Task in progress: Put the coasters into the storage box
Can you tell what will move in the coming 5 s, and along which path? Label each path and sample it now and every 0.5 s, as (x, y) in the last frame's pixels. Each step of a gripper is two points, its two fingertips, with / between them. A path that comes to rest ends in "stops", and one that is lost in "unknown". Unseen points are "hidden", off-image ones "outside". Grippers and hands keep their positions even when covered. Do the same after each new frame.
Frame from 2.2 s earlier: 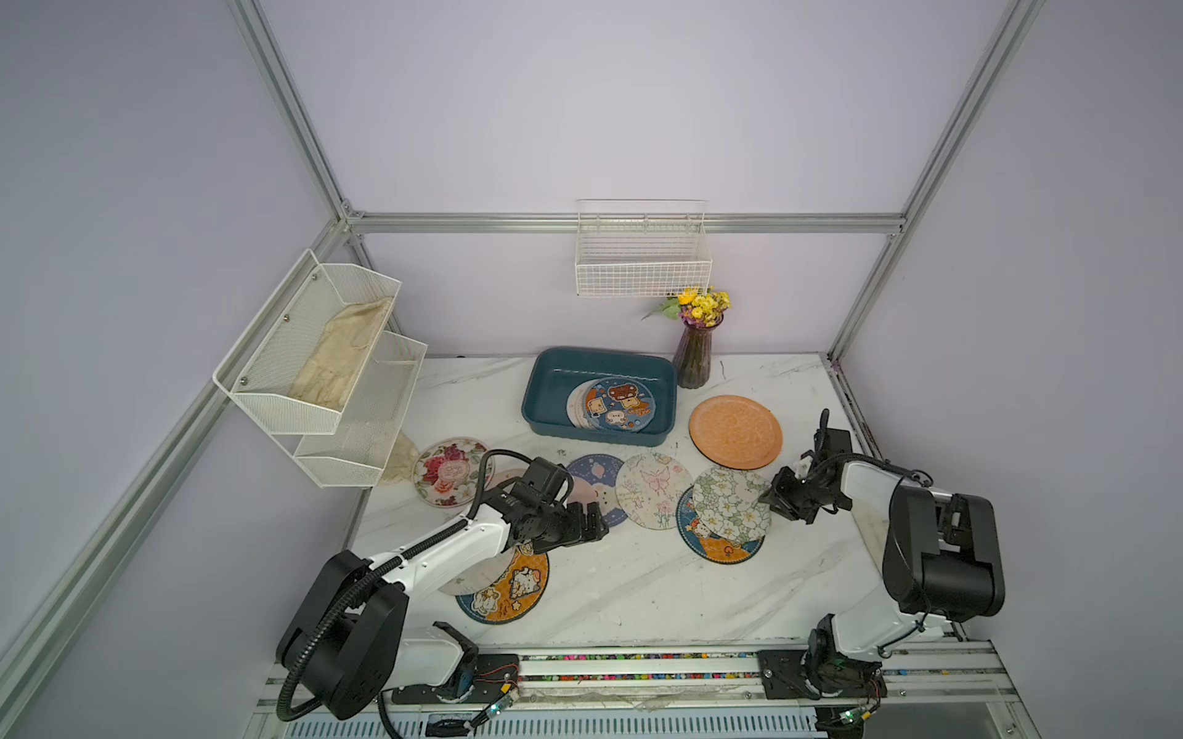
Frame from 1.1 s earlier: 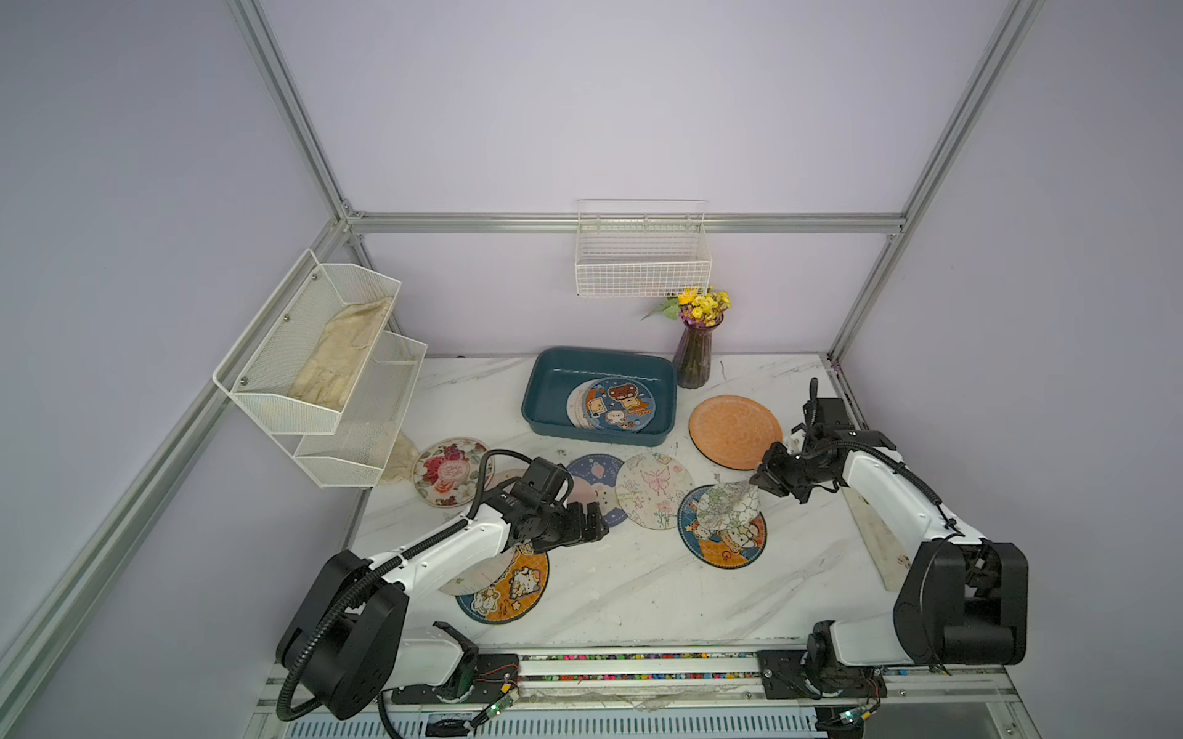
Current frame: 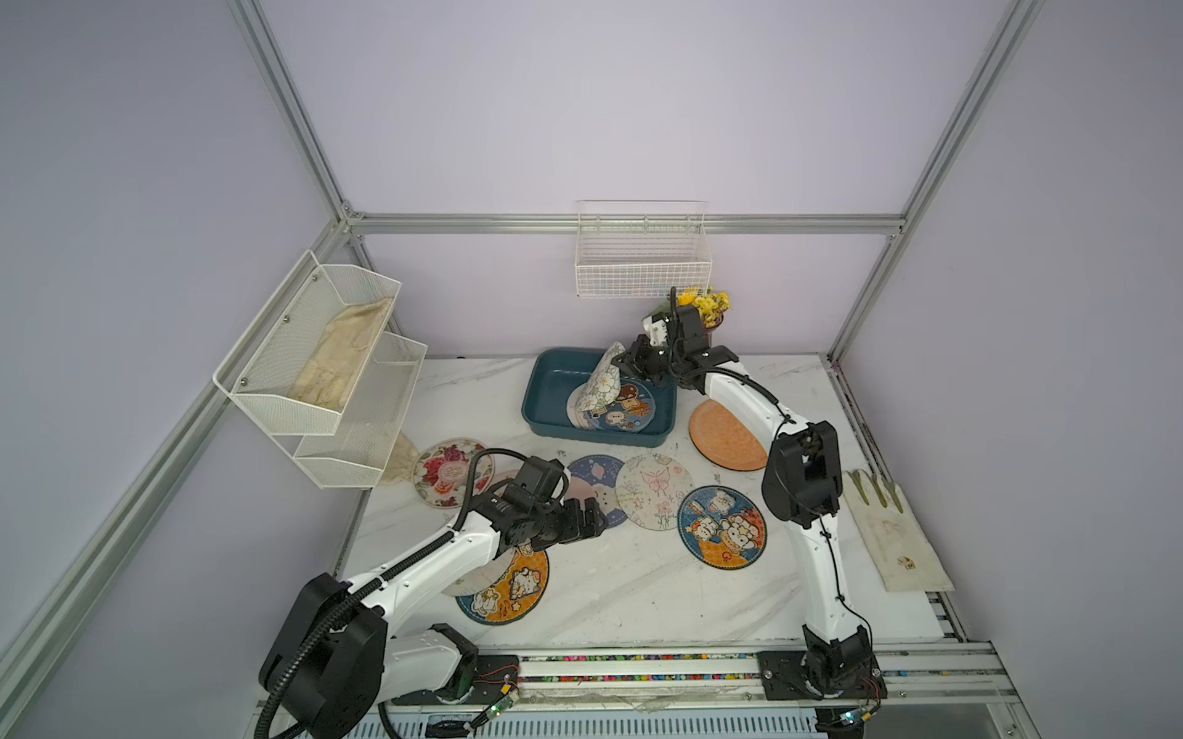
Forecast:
green floral coaster: (601, 382) (599, 397) (616, 406) stops
blue and orange cartoon coaster: (721, 525) (721, 525) (721, 525) (721, 525) (721, 525) (721, 525) (720, 526) (717, 532) (701, 541) (678, 551) (654, 556)
robot's left gripper: (566, 534)/(607, 523) (564, 533)/(605, 521) (564, 532)/(604, 521) (564, 532)/(604, 520) (567, 537)/(608, 526) (575, 536)/(615, 525) (575, 539)/(615, 528) (576, 539)/(616, 529) (578, 542)/(618, 532) (580, 546)/(621, 537) (583, 553)/(624, 545)
robot's right gripper: (610, 361)/(611, 363) (614, 392)/(616, 393) (637, 401)/(639, 402) (639, 392)/(658, 402) (675, 422)/(705, 431) (724, 490)/(760, 496) (716, 487)/(752, 493) (712, 495)/(746, 503) (701, 514)/(736, 520) (685, 535)/(720, 540) (655, 556)/(691, 557)

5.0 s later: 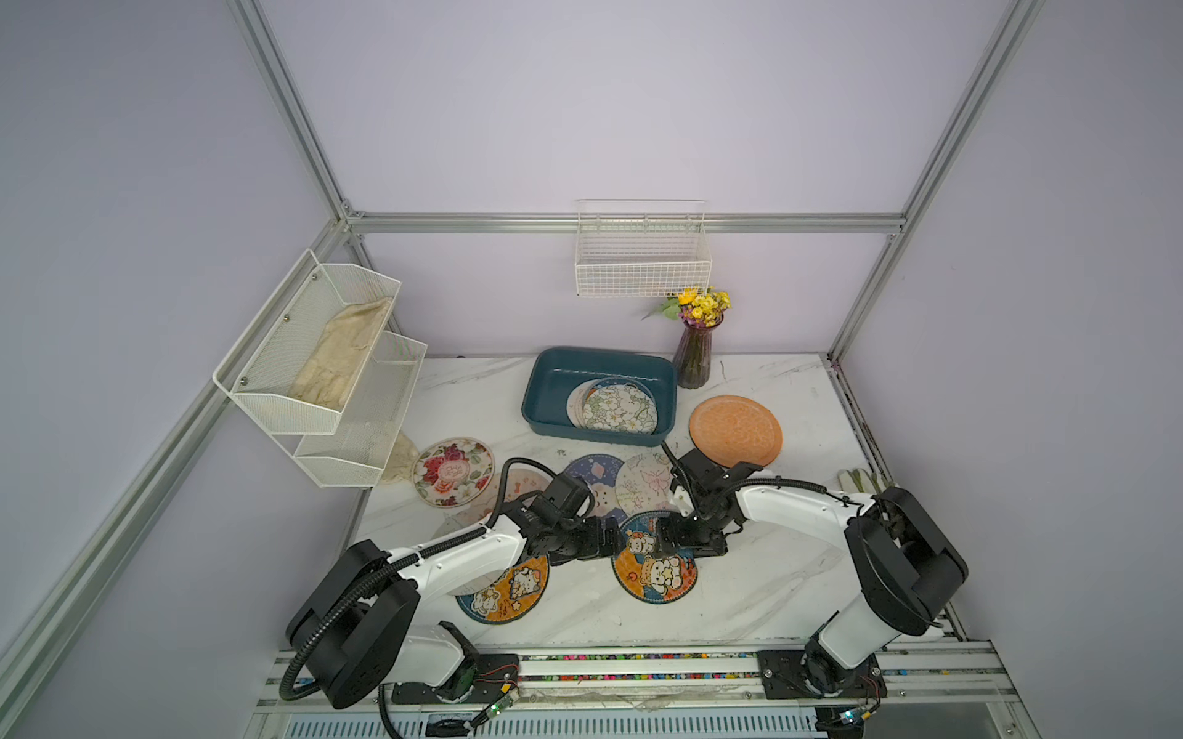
blue and orange cartoon coaster: (654, 556) (653, 558) (653, 558) (653, 558) (654, 557) (654, 556) (631, 505) (602, 441) (584, 392) (608, 400) (617, 403)
robot's left gripper: (583, 553)/(624, 545) (589, 556)/(631, 550) (601, 559)/(637, 558) (608, 560)/(642, 558) (609, 560)/(644, 558) (601, 562)/(642, 560) (578, 541)/(623, 532) (565, 545)/(610, 534) stops
robot's right gripper: (655, 556)/(691, 557) (675, 557)/(713, 558) (677, 549)/(709, 553) (675, 549)/(700, 552) (679, 551)/(692, 553) (683, 550)/(685, 551) (654, 483)/(656, 483) (608, 406)/(610, 407) (589, 380)/(590, 380) (634, 397)/(635, 398) (642, 390)/(661, 398)

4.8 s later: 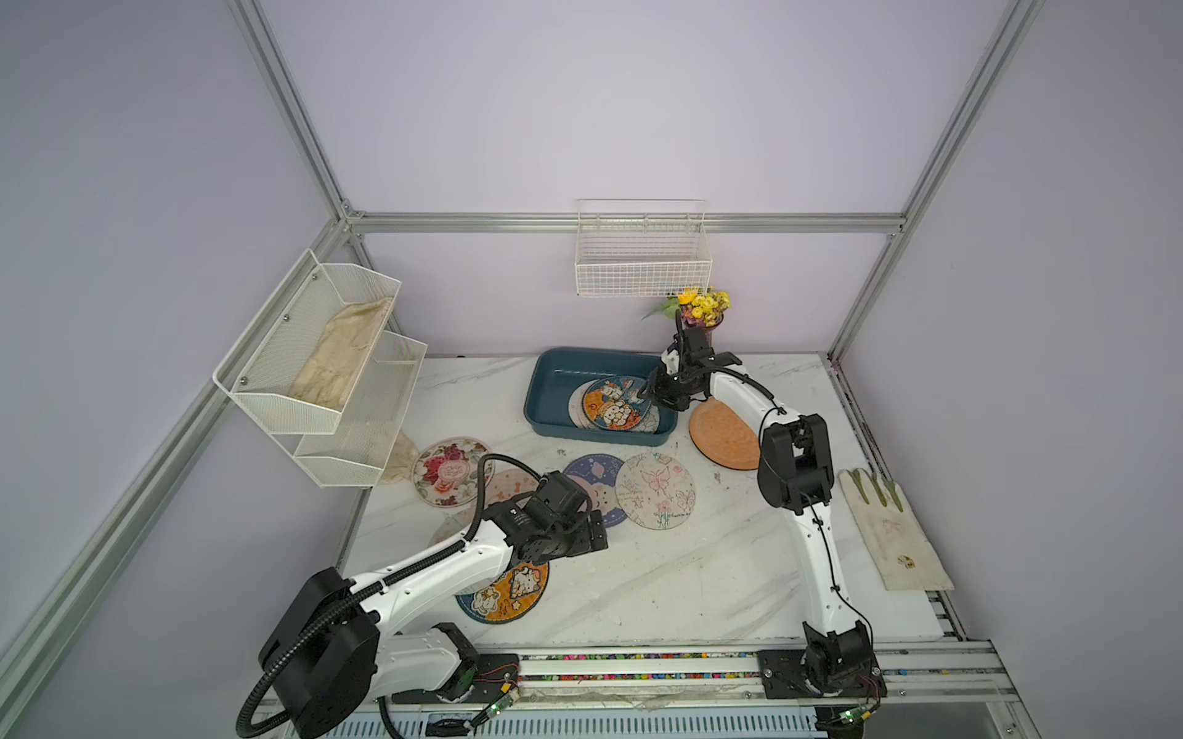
pale pink floral coaster: (654, 491) (654, 491) (656, 491) (656, 491) (658, 491) (659, 491) (661, 491) (662, 491) (659, 466) (654, 406) (642, 395)
robot's left gripper: (559, 547)/(604, 535) (575, 528)/(620, 520) (604, 498)/(643, 495) (615, 485)/(647, 481) (618, 487)/(649, 484) (622, 487)/(651, 483) (626, 487)/(651, 484) (640, 486)/(642, 486) (648, 465)/(649, 465) (653, 400)/(654, 400) (642, 385)/(643, 385)
robot's right gripper: (637, 394)/(653, 402) (653, 398)/(674, 406) (681, 459)/(703, 466) (683, 475)/(703, 481) (682, 479)/(701, 484) (678, 478)/(697, 483) (676, 478)/(694, 483) (675, 478)/(693, 483) (676, 480)/(697, 487) stops

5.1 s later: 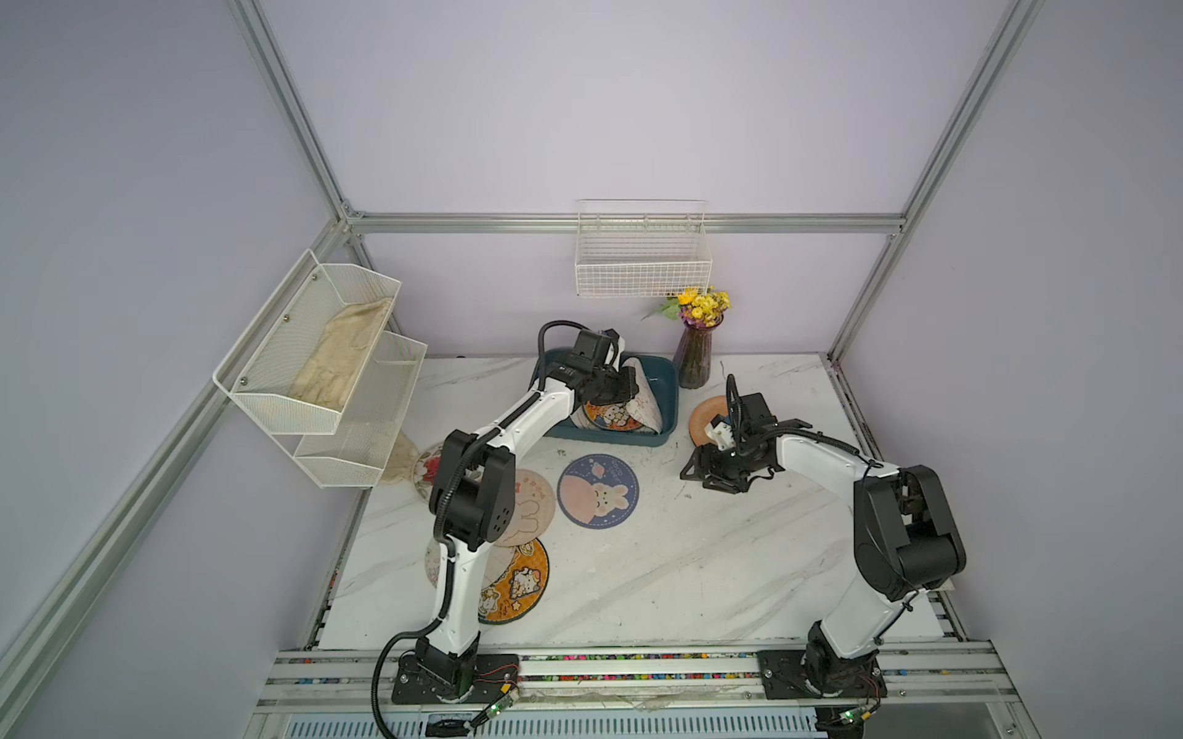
pale pink floral coaster: (640, 395) (620, 402) (611, 404) stops
purple bunny coaster: (597, 490) (597, 490) (597, 490) (597, 490) (597, 490) (597, 490) (602, 493) (625, 509) (641, 525) stops
robot's left gripper: (637, 388)/(637, 388) (597, 389)/(614, 386) (569, 386)/(602, 380) (561, 426)/(589, 420) (563, 458)/(584, 454) (565, 468)/(584, 464) (565, 465)/(587, 462) (589, 477)/(610, 475) (600, 504)/(630, 502) (603, 527)/(636, 522) (605, 529)/(636, 522)
robot's right gripper: (681, 476)/(703, 485) (681, 475)/(703, 484) (680, 473)/(701, 483) (678, 469)/(699, 480) (669, 469)/(690, 478) (657, 473)/(678, 482) (656, 474)/(678, 482) (656, 475)/(678, 482) (667, 492)/(691, 498) (670, 515)/(696, 519) (667, 518)/(693, 521)

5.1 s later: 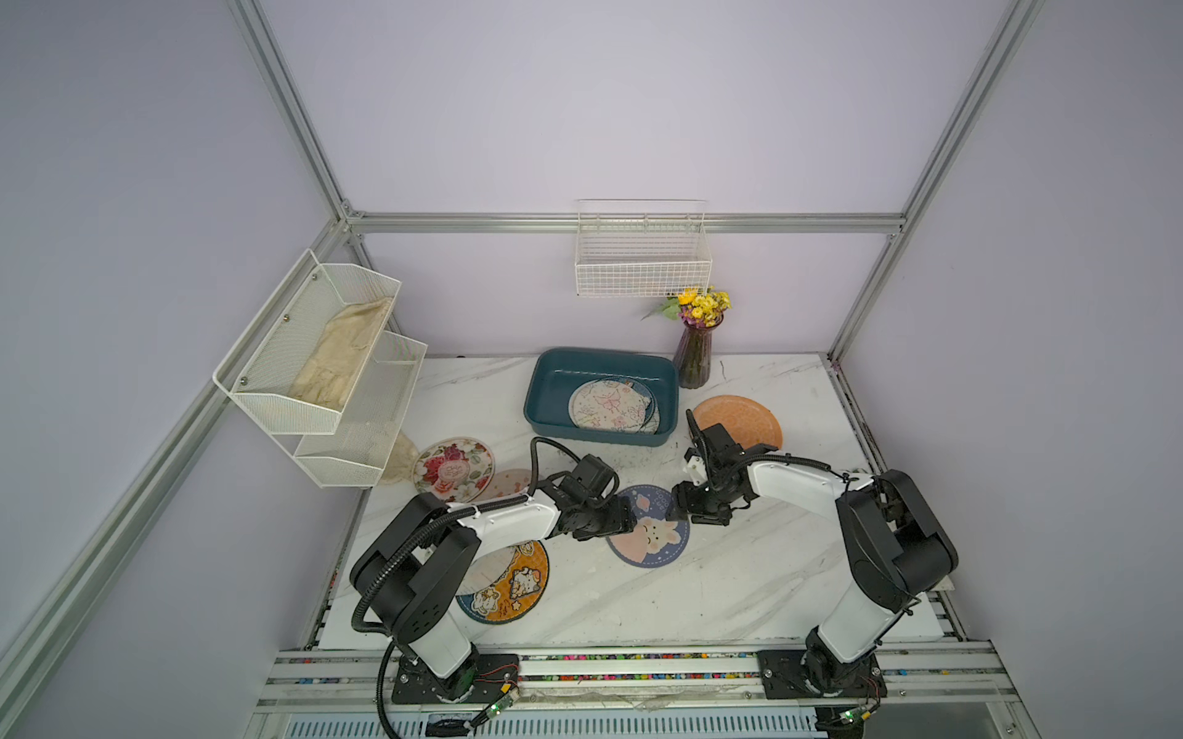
purple bunny coaster: (647, 525) (645, 525) (643, 525) (639, 495) (639, 429) (641, 387) (616, 383) (601, 398) stops
robot's left gripper: (605, 529)/(636, 523) (607, 529)/(636, 523) (613, 532)/(628, 529) (621, 527)/(622, 526) (641, 432)/(641, 432) (646, 386)/(647, 386) (611, 382)/(612, 382) (572, 404)/(594, 400) (566, 397)/(596, 391) (563, 411)/(600, 401) (559, 430)/(598, 419)
robot's right gripper: (666, 518)/(691, 521) (663, 517)/(686, 520) (659, 517)/(682, 519) (655, 516)/(679, 519) (656, 503)/(680, 509) (662, 494)/(686, 501) (672, 485)/(695, 495) (671, 475)/(695, 486) (690, 443)/(715, 454) (722, 404)/(749, 416) (728, 391)/(754, 400)

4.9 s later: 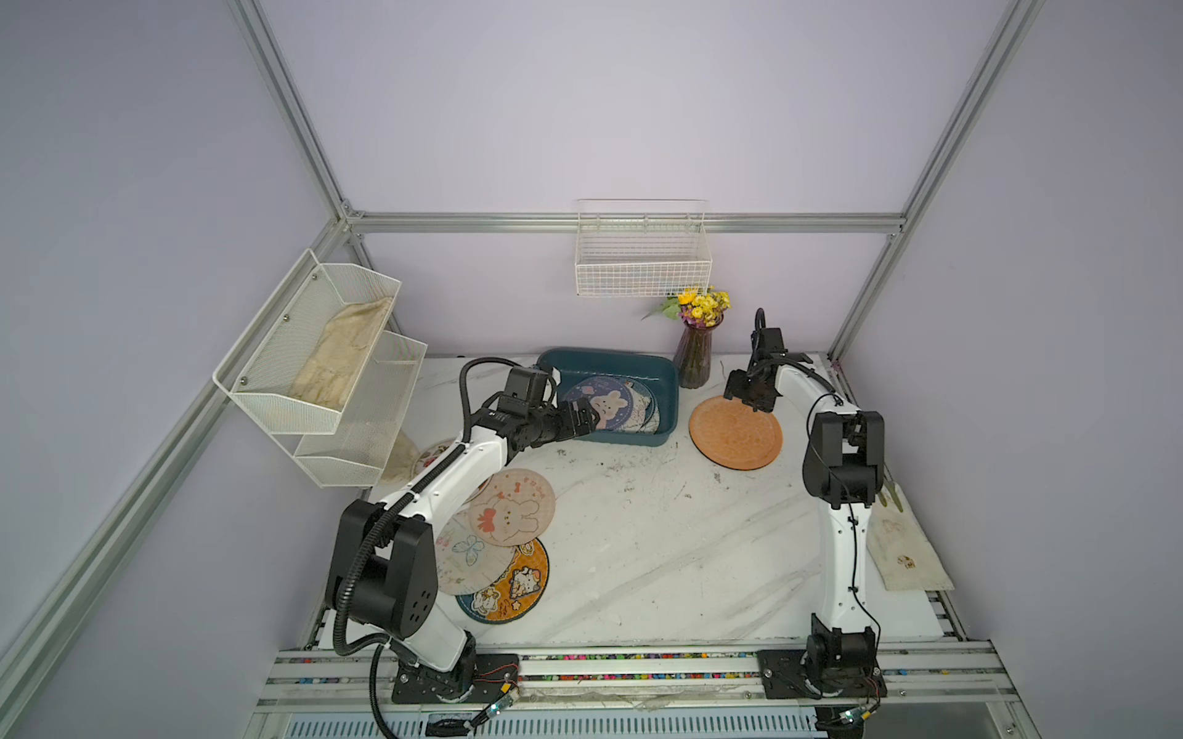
plain orange coaster: (736, 432) (736, 432) (732, 433) (721, 437) (712, 434) (708, 432) (708, 432) (708, 432) (708, 432) (710, 440) (717, 464)
robot's right gripper: (727, 394)/(753, 403) (730, 387)/(756, 394) (726, 394)/(752, 399) (721, 415)/(748, 417) (720, 401)/(741, 405) (705, 399)/(731, 403) (700, 393)/(725, 399) (695, 393)/(718, 397) (684, 392)/(708, 394) (687, 401)/(711, 400) (696, 437)/(720, 435)

